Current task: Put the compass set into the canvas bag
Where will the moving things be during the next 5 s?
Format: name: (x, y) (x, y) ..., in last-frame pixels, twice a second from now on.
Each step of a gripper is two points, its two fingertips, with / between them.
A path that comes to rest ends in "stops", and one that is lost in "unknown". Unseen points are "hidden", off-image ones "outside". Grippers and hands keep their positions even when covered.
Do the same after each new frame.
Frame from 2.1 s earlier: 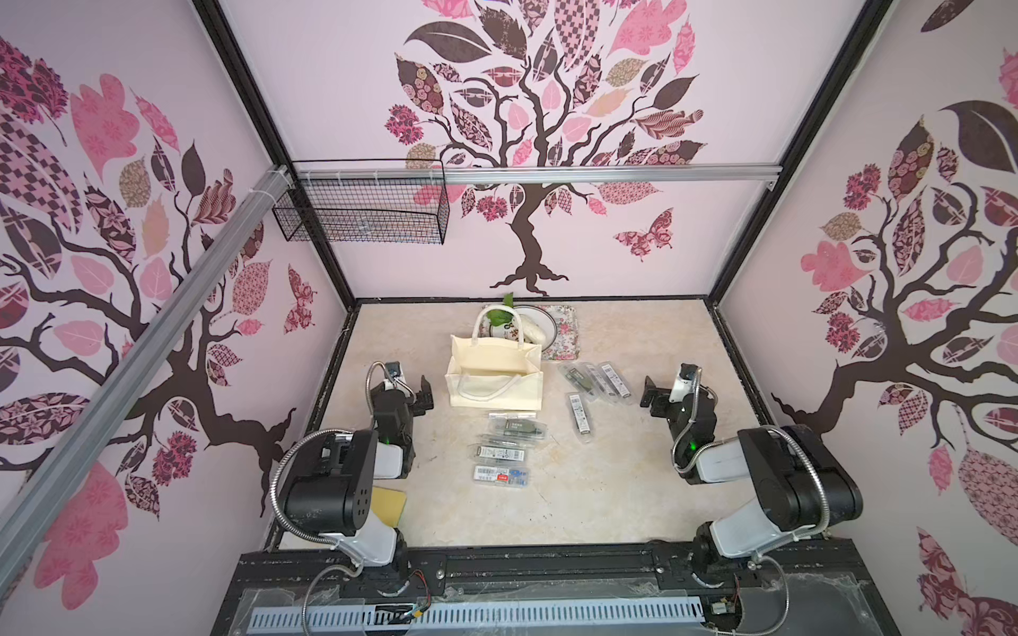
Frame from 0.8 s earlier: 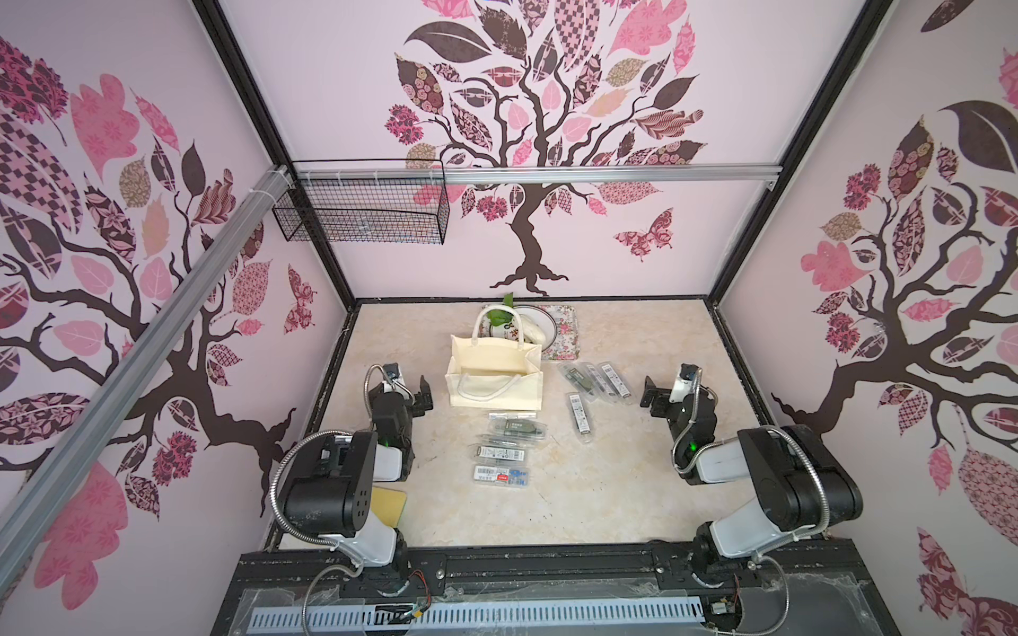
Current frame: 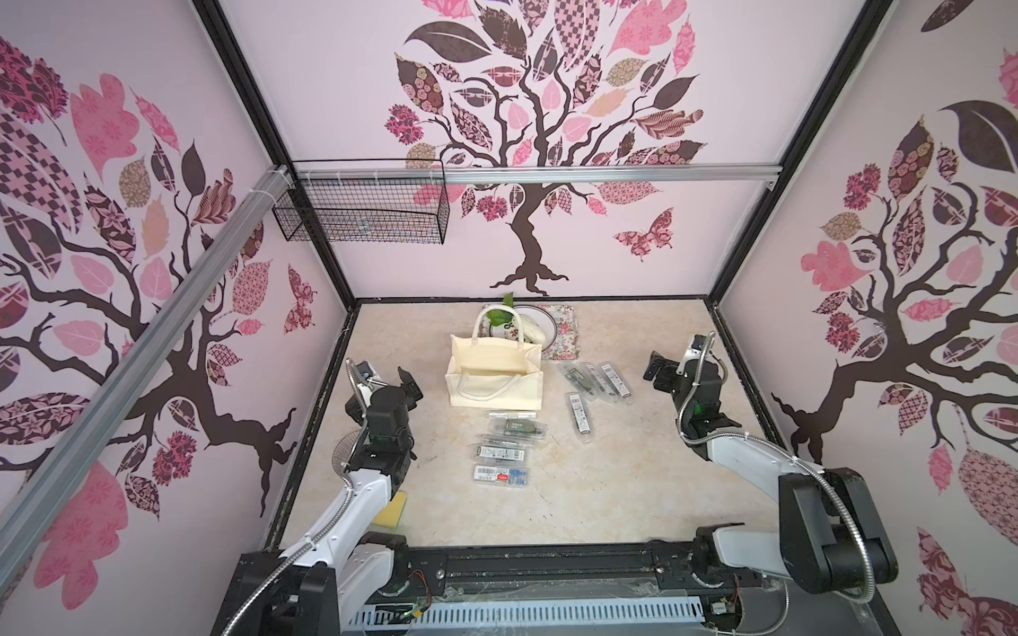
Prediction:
slim clear compass case: (512, 417) (512, 417) (512, 417) (512, 417) (512, 417) (511, 417) (510, 418) (507, 418) (532, 403) (534, 370) (511, 350)
left gripper: (356, 386)/(401, 367) (397, 416)/(434, 403) (422, 433)/(448, 412) (430, 429)/(452, 408) stops
right gripper: (654, 351)/(690, 367) (587, 380)/(619, 380) (562, 406)/(587, 390) (541, 429)/(553, 406) (526, 429)/(532, 407) (520, 428)/(524, 409) (517, 426)/(520, 410) (519, 426)/(522, 412) (543, 413)/(548, 399) (545, 381)/(550, 369) (522, 362)/(528, 350)

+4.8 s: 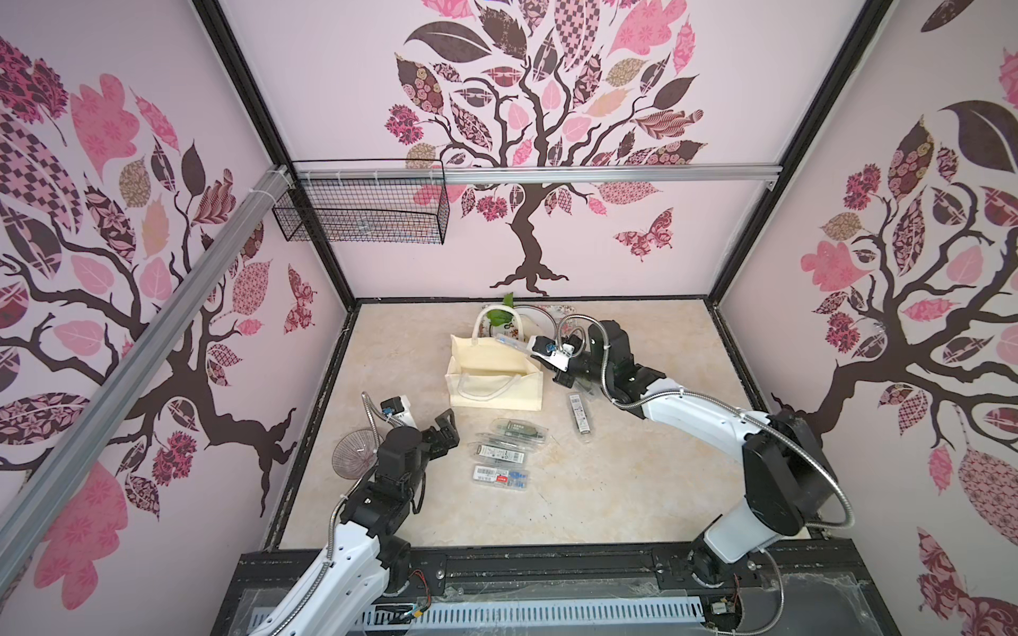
slim clear compass case: (519, 347) (499, 355) (511, 369) (512, 372) (509, 372) (509, 374) (509, 375) hidden hidden hidden hidden
left gripper: (433, 426)/(452, 407) (433, 426)/(452, 407) (433, 425)/(452, 406) (434, 423)/(453, 404) (435, 422)/(455, 403) (436, 421)/(455, 402) (436, 421)/(455, 403) (437, 421)/(455, 405) (452, 423)/(471, 413) (496, 432)/(511, 453) (503, 437)/(507, 464)
right gripper: (530, 359)/(536, 347) (511, 366)/(517, 355) (516, 376)/(521, 365) (516, 378)/(520, 367) (514, 378)/(517, 366) (514, 378)/(518, 363) (515, 371)/(522, 352) (519, 335)/(539, 318) (587, 343)/(620, 345) (600, 399)/(633, 399) (600, 407)/(634, 408)

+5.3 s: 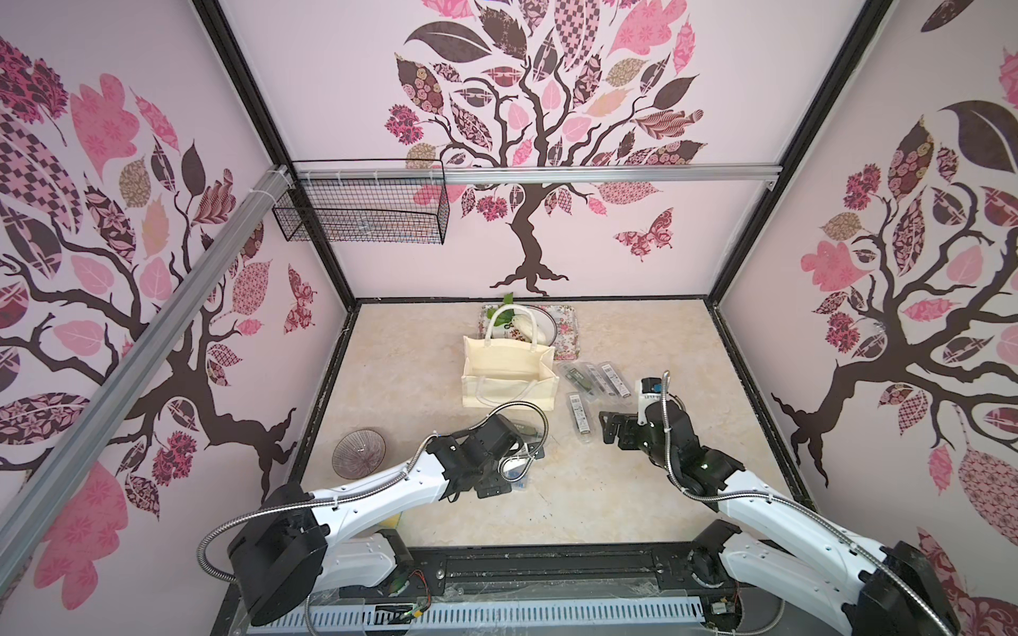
left gripper: (507, 440)/(504, 471) (504, 434)/(499, 461) (506, 432)/(501, 456) (507, 429)/(502, 453) (506, 436)/(501, 461) (504, 453)/(499, 480) (503, 462)/(499, 486) (502, 463)/(499, 482) (500, 445)/(497, 464) (501, 412)/(498, 431) (503, 378)/(500, 395)

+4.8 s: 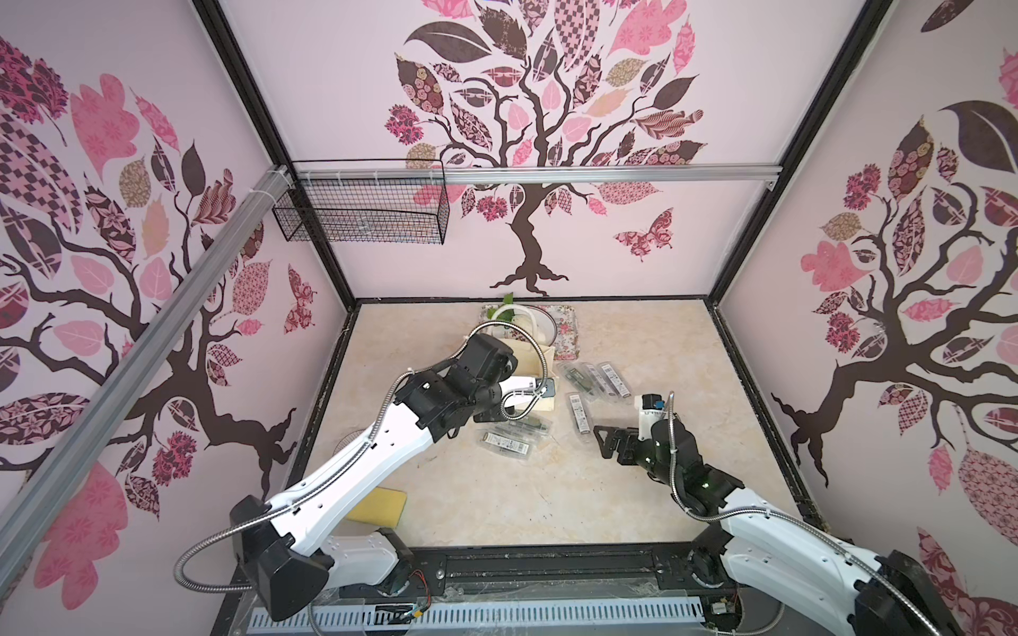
grey compass case with white label: (581, 415) (581, 415) (581, 415) (581, 415) (581, 415) (581, 415) (581, 415) (581, 415) (583, 414) (577, 385) (565, 348)
left gripper: (503, 391)/(499, 409) (503, 358)/(501, 375) (507, 366)/(506, 382) (510, 363)/(508, 382) (512, 346)/(511, 370) (504, 362)/(516, 386) (476, 388)/(509, 387) (451, 395)/(489, 392) (433, 400)/(471, 397) stops
right gripper: (593, 425)/(628, 428) (593, 426)/(628, 429) (593, 431)/(628, 432) (596, 429)/(631, 430) (596, 426)/(631, 427) (588, 419)/(623, 418) (575, 399)/(607, 394) (566, 403)/(594, 397) (571, 408)/(591, 403) (570, 386)/(586, 381) (558, 355)/(574, 348)

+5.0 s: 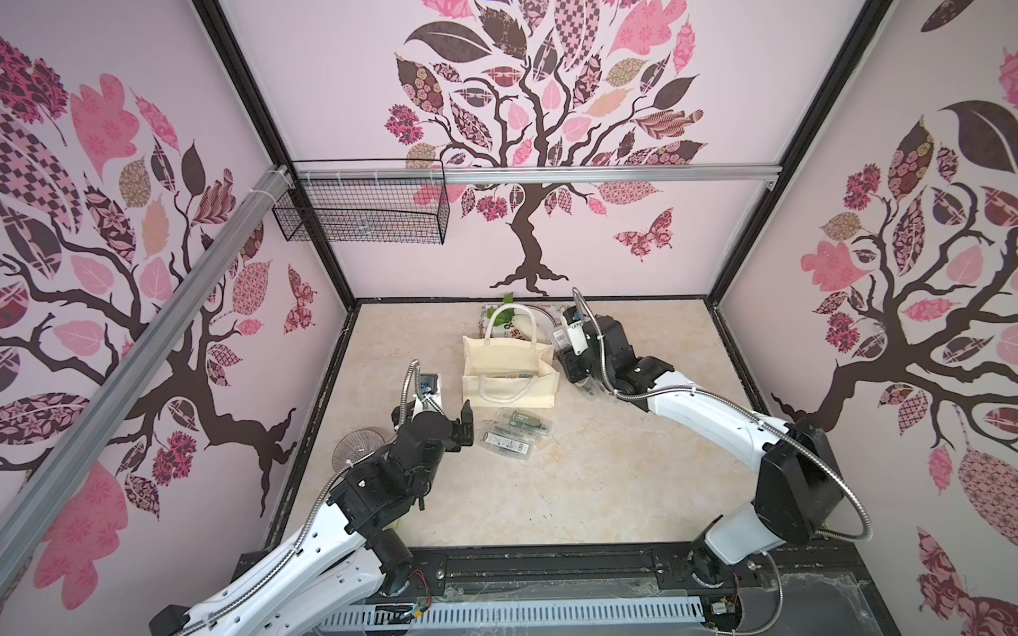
grey compass case with white label: (565, 348) (524, 339) (513, 354) (514, 368) stops
left gripper: (431, 402)/(469, 399) (432, 404)/(469, 399) (435, 404)/(471, 400) (436, 405)/(473, 402) (436, 406)/(474, 402) (437, 407)/(474, 403) (440, 407)/(477, 405) (457, 412)/(491, 416) (498, 426)/(522, 447) (509, 439)/(524, 466) (509, 432)/(515, 461)
right gripper: (558, 355)/(574, 348) (519, 349)/(532, 339) (508, 364)/(520, 353) (509, 375)/(519, 364) (510, 378)/(519, 367) (506, 380)/(520, 363) (504, 365)/(523, 346) (529, 337)/(557, 325) (582, 361)/(617, 363) (595, 399)/(630, 400) (595, 405)/(630, 407)

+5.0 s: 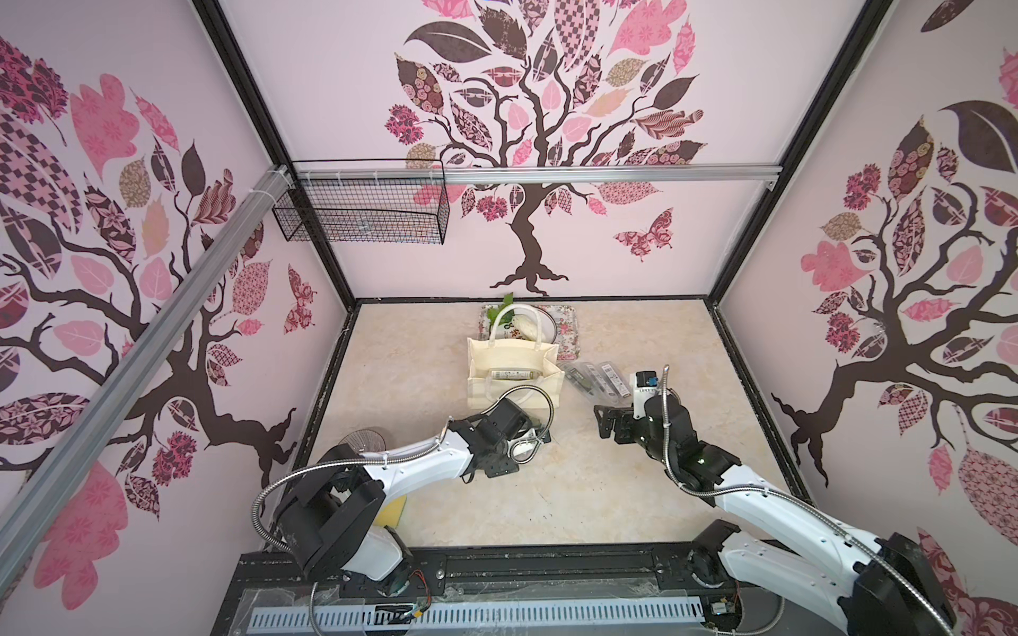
clear grey compass case: hidden hidden hidden hidden (522, 415) (517, 390) (522, 372) (516, 361) (515, 368) stops
left gripper: (509, 432)/(515, 461) (516, 422)/(515, 446) (516, 423)/(515, 444) (517, 422)/(515, 439) (517, 407)/(515, 425) (511, 383)/(511, 399) (514, 366)/(515, 382) (508, 355)/(511, 372) (510, 362)/(513, 378) (511, 363)/(515, 383) (503, 342)/(515, 363)

